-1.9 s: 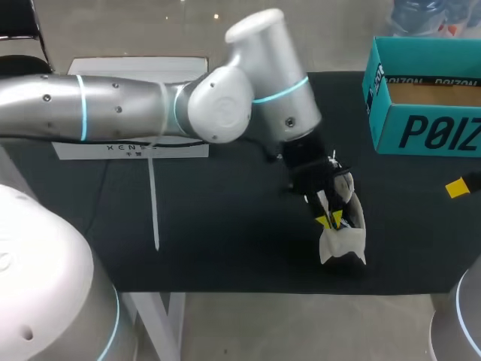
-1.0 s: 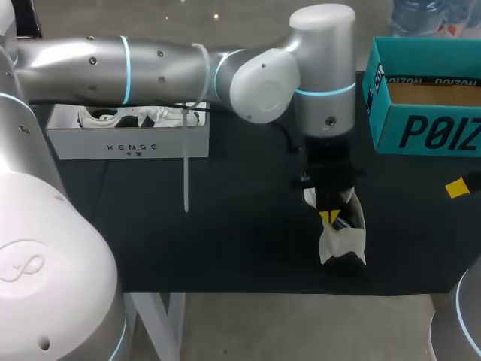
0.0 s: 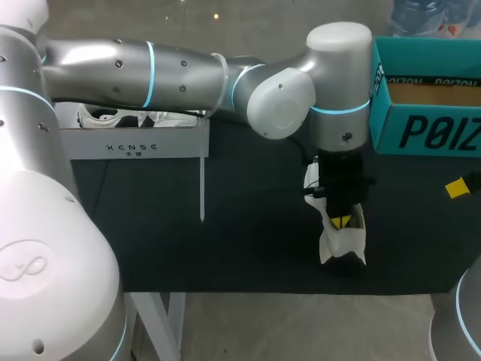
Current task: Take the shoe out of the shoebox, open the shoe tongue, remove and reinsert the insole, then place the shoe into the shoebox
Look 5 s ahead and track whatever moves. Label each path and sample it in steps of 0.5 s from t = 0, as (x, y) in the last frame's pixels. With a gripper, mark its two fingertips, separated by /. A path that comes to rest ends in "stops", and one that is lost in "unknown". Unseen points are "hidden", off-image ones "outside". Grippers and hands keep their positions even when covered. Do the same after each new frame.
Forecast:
robot's left gripper: (339, 227)/(339, 227) (343, 221)/(343, 221) (348, 235)/(348, 235) (352, 222)/(352, 222) (348, 226)/(348, 226) (350, 239)/(350, 239) (349, 224)/(349, 224) (347, 209)/(338, 212) (359, 207)/(324, 218) (360, 204)/(323, 215) (364, 211)/(327, 220)

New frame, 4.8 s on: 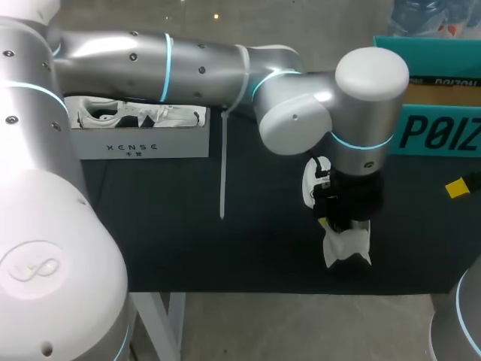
robot's left gripper: (362, 211)/(325, 220) (366, 204)/(328, 214) (367, 187)/(329, 197) (355, 198)/(342, 203) (348, 207)/(348, 207) (336, 204)/(336, 204) (323, 217)/(320, 223) (326, 205)/(315, 237) (329, 221)/(328, 257) (347, 233)/(351, 269) (352, 232)/(361, 268)

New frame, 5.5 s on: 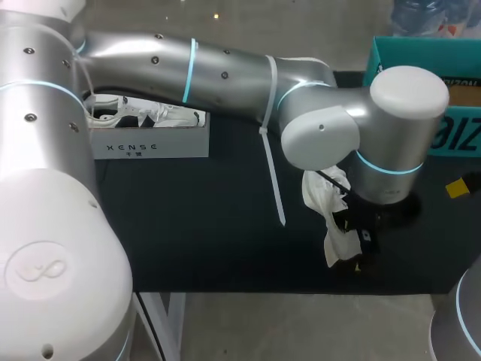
white sneaker: (340, 213) (341, 202) (341, 190) (332, 176) (308, 159) (287, 147) (285, 146) (253, 122) (213, 86) (185, 62) (162, 53)
black insole: (340, 214) hidden hidden hidden hidden (285, 152) (283, 151) (251, 126) (211, 90) (183, 67) (160, 58)
robot's left gripper: (351, 233)/(361, 268) (356, 243)/(360, 259) (357, 251)/(358, 254) (316, 220)/(315, 223) (257, 195)/(255, 197) (235, 182)/(233, 184) (236, 182)/(233, 184) (202, 148)/(199, 149) (158, 97)/(155, 97) (122, 64)/(119, 64) (98, 48)/(94, 48)

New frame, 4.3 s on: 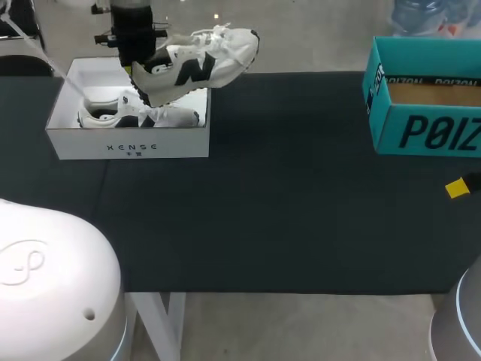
white sneaker: (195, 66) (171, 57) (148, 48) (140, 57) (140, 70) (143, 79) (146, 86) stops
black insole: (192, 71) (169, 62) (147, 53) (138, 62) (138, 74) (141, 83) (144, 91) stops
robot's left gripper: (135, 73)/(132, 74) (107, 54)/(104, 54) (88, 38)/(84, 37) (81, 43)/(78, 42) (85, 59)/(82, 58) (91, 71)/(88, 70) (93, 81)/(91, 80) (100, 82)/(88, 81) (114, 70)/(81, 69) (112, 71)/(78, 74) (96, 87)/(60, 92)

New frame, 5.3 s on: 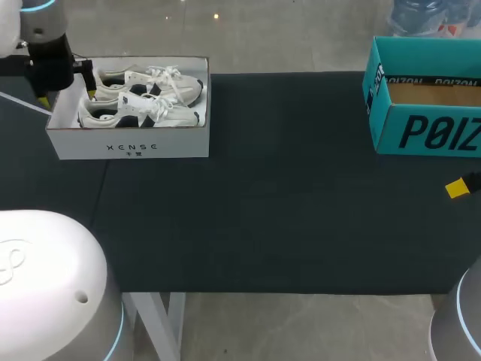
white sneaker: (138, 115) (138, 115) (138, 115) (138, 115) (141, 114) (138, 107) (141, 79) (175, 85) (225, 113) (277, 156) (303, 183)
robot's left gripper: (88, 98)/(51, 103) (84, 100)/(48, 105) (93, 107)/(59, 108) (98, 110)/(64, 111) (89, 114)/(79, 114) (83, 107)/(79, 107) (81, 80)/(77, 81) (106, 72)/(101, 73) (163, 110)/(158, 110) (209, 146)/(204, 146) (237, 172)/(233, 172)

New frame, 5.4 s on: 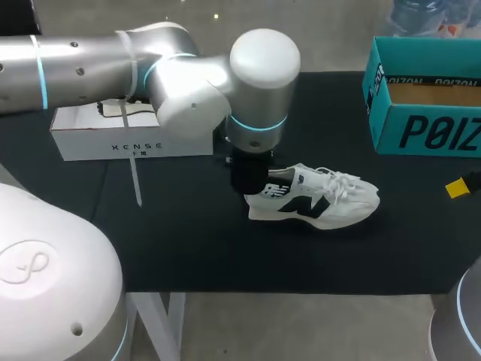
robot's left gripper: (247, 183)/(243, 183) (251, 192)/(247, 191) (261, 187)/(244, 187) (256, 157)/(219, 169) (229, 155)/(201, 178) (219, 163)/(206, 191) (234, 172)/(223, 203) (227, 176)/(213, 207) (225, 184)/(214, 215) (222, 191)/(213, 222) (230, 190)/(220, 219)

